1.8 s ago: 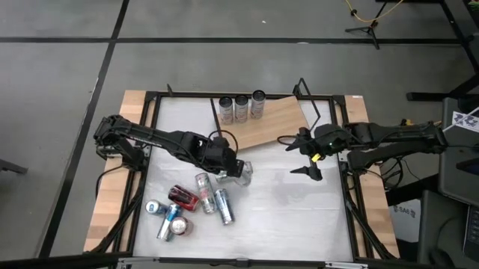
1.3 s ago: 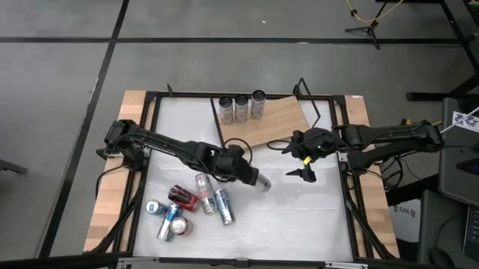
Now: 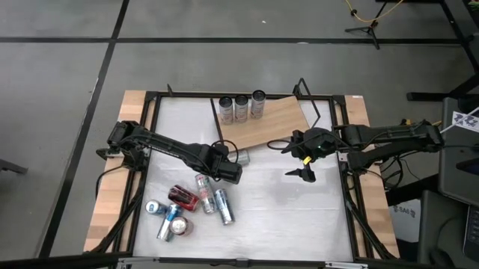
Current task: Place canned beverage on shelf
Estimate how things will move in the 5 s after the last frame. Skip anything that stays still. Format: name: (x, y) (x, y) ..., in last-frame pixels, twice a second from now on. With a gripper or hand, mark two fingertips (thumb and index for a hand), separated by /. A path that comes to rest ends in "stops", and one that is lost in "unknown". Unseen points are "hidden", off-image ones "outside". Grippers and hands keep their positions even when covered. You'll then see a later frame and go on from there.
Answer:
robot's left gripper: (217, 168)/(228, 172) (216, 169)/(229, 174) (220, 170)/(233, 174) (221, 171)/(234, 176) (220, 175)/(233, 179) (221, 175)/(234, 180) (221, 175)/(234, 180) (223, 175)/(238, 181) (223, 174)/(240, 181) (221, 162)/(235, 171) (199, 134)/(210, 149)
robot's right gripper: (285, 174)/(281, 154) (285, 174)/(281, 154) (285, 174)/(281, 154) (285, 174)/(281, 154) (285, 174)/(281, 154) (285, 174)/(281, 154) (285, 174)/(281, 154) (285, 174)/(281, 154) (282, 174)/(278, 153) (268, 173)/(264, 152) (239, 173)/(238, 154)

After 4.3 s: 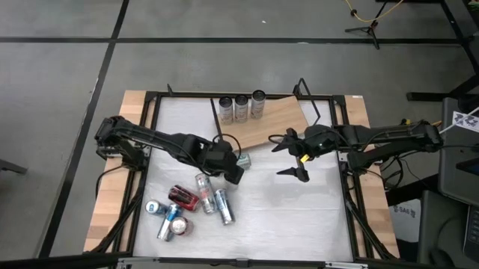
white slim can with black lid: (232, 179) (232, 179) (232, 179) (232, 179) (232, 179) (232, 179) (236, 173) (255, 148) (274, 123) (285, 103) (285, 98)
robot's left gripper: (224, 168)/(239, 175) (210, 146)/(221, 159) (191, 124)/(200, 141) (188, 123)/(197, 139) (188, 123)/(197, 139) (188, 123)/(197, 140) (188, 123)/(197, 140) (189, 121)/(199, 138) (193, 120)/(202, 137) stops
robot's right gripper: (276, 173)/(272, 152) (249, 174)/(246, 154) (227, 176)/(229, 156) (226, 180)/(231, 160) (226, 183)/(232, 163) (226, 183)/(231, 165) (230, 182)/(233, 170) (252, 161)/(253, 148) (273, 123)/(272, 111) (286, 100)/(286, 88) (283, 94)/(283, 84)

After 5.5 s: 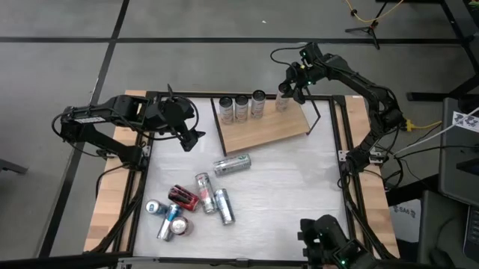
hand on the right: outside outside outside outside outside outside (314, 253)/(320, 240) (314, 252)/(322, 238) (317, 254)/(326, 241) (320, 255)/(331, 243) (323, 256)/(333, 243)
robot's right gripper: (282, 96)/(281, 86) (282, 95)/(282, 85) (284, 97)/(285, 83) (285, 98)/(287, 84) (286, 82)/(289, 67) (279, 82)/(285, 70) (273, 81)/(283, 68) (275, 82)/(286, 69) (280, 88)/(289, 75) (284, 88)/(294, 74) (287, 88)/(298, 74)

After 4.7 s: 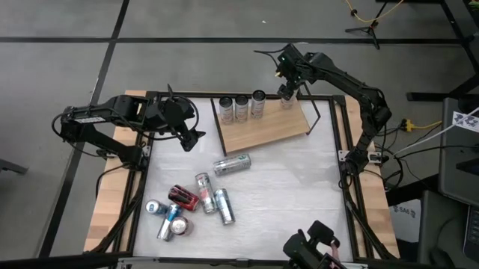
robot's left gripper: (195, 117)/(205, 133) (195, 117)/(205, 133) (195, 117)/(205, 133) (195, 117)/(205, 133) (196, 122)/(205, 138) (199, 132)/(206, 149) (201, 142)/(205, 161) (208, 152)/(214, 170) (220, 154)/(227, 169) (218, 152)/(225, 167) (223, 158)/(229, 172)
robot's right gripper: (285, 89)/(295, 76) (288, 87)/(299, 74) (289, 86)/(300, 73) (290, 85)/(300, 71) (281, 91)/(290, 75) (263, 130)/(264, 111) (252, 164)/(250, 145) (260, 174)/(257, 153) (272, 169)/(268, 148) stops

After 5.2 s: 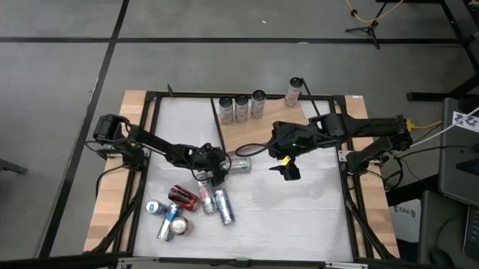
silver can with green and red print: (233, 165) (233, 166) (235, 167) (242, 164) (245, 155) (249, 146) (252, 138) stops
robot's left gripper: (222, 158)/(228, 173) (223, 162)/(228, 174) (225, 168)/(228, 177) (235, 163)/(238, 174) (242, 147)/(248, 159) (242, 138)/(250, 150) (242, 136)/(251, 147) stops
robot's right gripper: (269, 169)/(266, 147) (269, 169)/(266, 147) (269, 169)/(266, 148) (268, 168)/(268, 148) (262, 148)/(272, 136) (264, 128)/(273, 124) (267, 127)/(275, 125) (264, 124)/(273, 123) (260, 128)/(268, 127) (256, 135)/(265, 133) (257, 134)/(263, 133)

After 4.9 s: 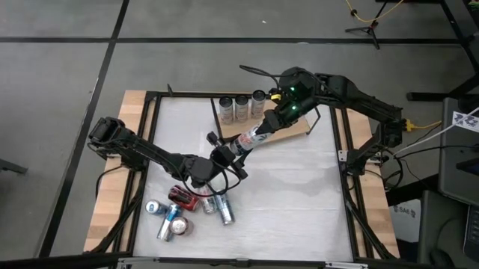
silver can with green and red print: (253, 138) (252, 137) (251, 138) (260, 135) (277, 123) (284, 106) (283, 105) (280, 106) stops
hand on the right: outside outside outside outside outside outside (311, 268)/(317, 262) (306, 266)/(310, 257) (303, 265)/(307, 254) (303, 265)/(306, 252) (303, 265)/(308, 250)
robot's left gripper: (242, 134)/(251, 145) (242, 133)/(253, 147) (242, 133)/(253, 147) (242, 133)/(253, 147) (242, 133)/(253, 147) (241, 125)/(253, 138) (240, 120)/(252, 132) stops
robot's right gripper: (257, 135)/(264, 133) (256, 134)/(263, 131) (257, 134)/(262, 130) (264, 135)/(270, 128) (279, 125)/(284, 115) (286, 109)/(288, 99) (286, 109)/(286, 98) (283, 110)/(282, 99) stops

